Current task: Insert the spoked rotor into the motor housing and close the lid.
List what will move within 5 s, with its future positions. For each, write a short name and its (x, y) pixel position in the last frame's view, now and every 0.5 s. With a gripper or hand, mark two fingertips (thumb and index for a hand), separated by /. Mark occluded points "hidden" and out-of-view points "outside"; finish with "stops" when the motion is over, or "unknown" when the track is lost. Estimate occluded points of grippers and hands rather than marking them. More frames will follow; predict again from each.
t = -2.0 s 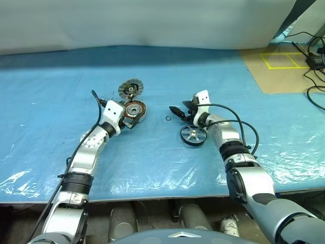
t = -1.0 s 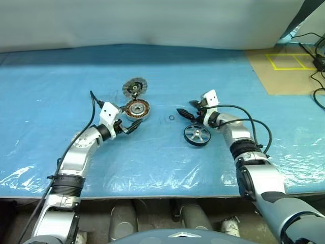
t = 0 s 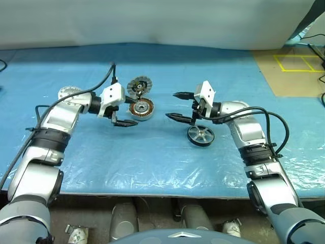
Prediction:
motor housing with copper coils: (142, 109) (144, 109) (148, 108) (149, 108) (149, 108) (149, 109) (149, 109) (148, 109) (147, 110) (150, 122) (147, 130)
round metal lid: (140, 86) (143, 86) (147, 85) (148, 85) (148, 85) (148, 85) (148, 86) (148, 87) (146, 88) (150, 98) (145, 106)
left gripper: (139, 123)/(138, 102) (136, 123)/(140, 102) (136, 124)/(142, 103) (134, 125)/(144, 106) (140, 120)/(149, 102) (141, 124)/(151, 105) (141, 126)/(152, 107) (145, 119)/(154, 105) (144, 121)/(154, 107) (142, 132)/(156, 116) (137, 142)/(153, 125)
right gripper: (165, 114)/(173, 95) (170, 114)/(179, 96) (170, 120)/(179, 103) (171, 123)/(179, 104) (171, 123)/(178, 104) (169, 121)/(177, 103) (168, 119)/(176, 101) stops

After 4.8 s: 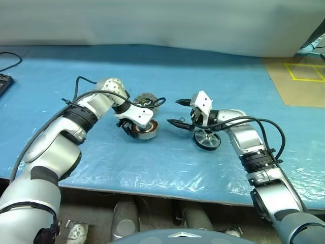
motor housing with copper coils: (145, 128) (150, 134) (153, 139) (152, 143) stops
round metal lid: (146, 103) (144, 109) (144, 115) (146, 118) (145, 119) (145, 118) (144, 118) (142, 118) stops
left gripper: (136, 138)/(152, 122) (138, 149)/(156, 130) (140, 153)/(157, 131) (143, 144)/(157, 121) (145, 118)/(144, 94) (140, 128)/(134, 106) (141, 133)/(134, 110) (141, 139)/(135, 115) (141, 141)/(135, 117) stops
right gripper: (167, 120)/(175, 102) (166, 120)/(175, 102) (166, 121)/(175, 103) (168, 123)/(176, 107) (171, 127)/(180, 112) (176, 124)/(185, 111) (176, 124)/(183, 113) (176, 123)/(180, 116) (176, 121)/(180, 115) (176, 118)/(181, 113) (178, 117)/(182, 112)

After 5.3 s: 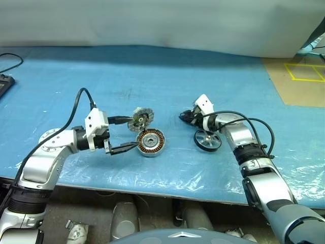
small metal ring: (181, 117) (175, 117) (165, 120) (157, 133) (152, 138) (151, 139) stops
left gripper: (140, 143)/(134, 119) (138, 151)/(133, 124) (132, 166)/(129, 137) (128, 170)/(124, 143) (126, 163)/(119, 140) (127, 162)/(120, 139) stops
right gripper: (179, 117)/(181, 113) (173, 118)/(175, 114) (163, 123)/(164, 117) (157, 136)/(155, 129) (151, 141)/(150, 134) (150, 143)/(149, 135) (149, 144)/(148, 137) (149, 144)/(147, 137) (148, 146)/(146, 134) (146, 141)/(145, 134) (146, 137)/(145, 135)

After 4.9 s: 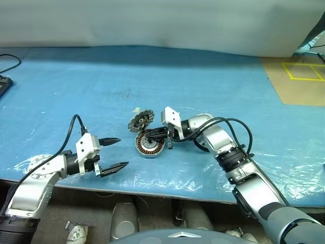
left gripper: (129, 162)/(121, 140) (128, 162)/(121, 140) (125, 164)/(117, 143) (125, 165)/(117, 144) (124, 167)/(116, 146) (125, 167)/(117, 146) (126, 165)/(118, 144) (126, 164)/(118, 143) (127, 165)/(119, 144) stops
right gripper: (145, 136)/(145, 134) (147, 141)/(146, 139) (148, 141)/(147, 139) (148, 141)/(147, 139) (148, 140)/(147, 138) (149, 139)/(148, 137) (150, 139)/(149, 137) (150, 141)/(150, 139) (154, 138)/(153, 136) (153, 139)/(152, 137) (151, 141)/(150, 139)

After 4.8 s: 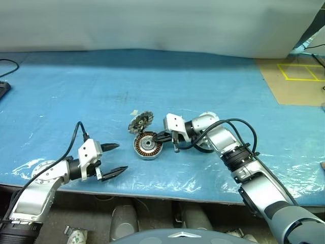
right gripper: (152, 140)/(152, 138) (148, 142)/(147, 140) (145, 142)/(145, 140) (147, 143)/(146, 141) (146, 144)/(146, 142) (145, 143)/(144, 141) (144, 142)/(143, 140) (146, 129)/(146, 127) (193, 124)/(194, 119) (199, 129)/(200, 119) (205, 135)/(206, 120)

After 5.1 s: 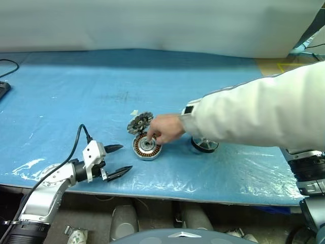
small metal ring: (147, 144) (148, 144) hidden hidden (178, 150) (178, 150) (178, 150) (178, 151) (178, 151) (166, 141) (155, 140)
right gripper: (204, 135)/(205, 119) (197, 134)/(198, 120) (192, 133)/(193, 120) (187, 132)/(188, 120) (186, 134)/(187, 122) (177, 154)/(175, 140) (172, 159)/(169, 145) (175, 159)/(172, 146) (176, 156)/(174, 148) (165, 144)/(163, 137) (155, 143)/(153, 136)
human hand: (157, 143)/(148, 141) (152, 147)/(147, 144) (162, 149)/(157, 148) (175, 151)/(171, 151) (192, 92)/(186, 89) outside outside outside outside outside outside

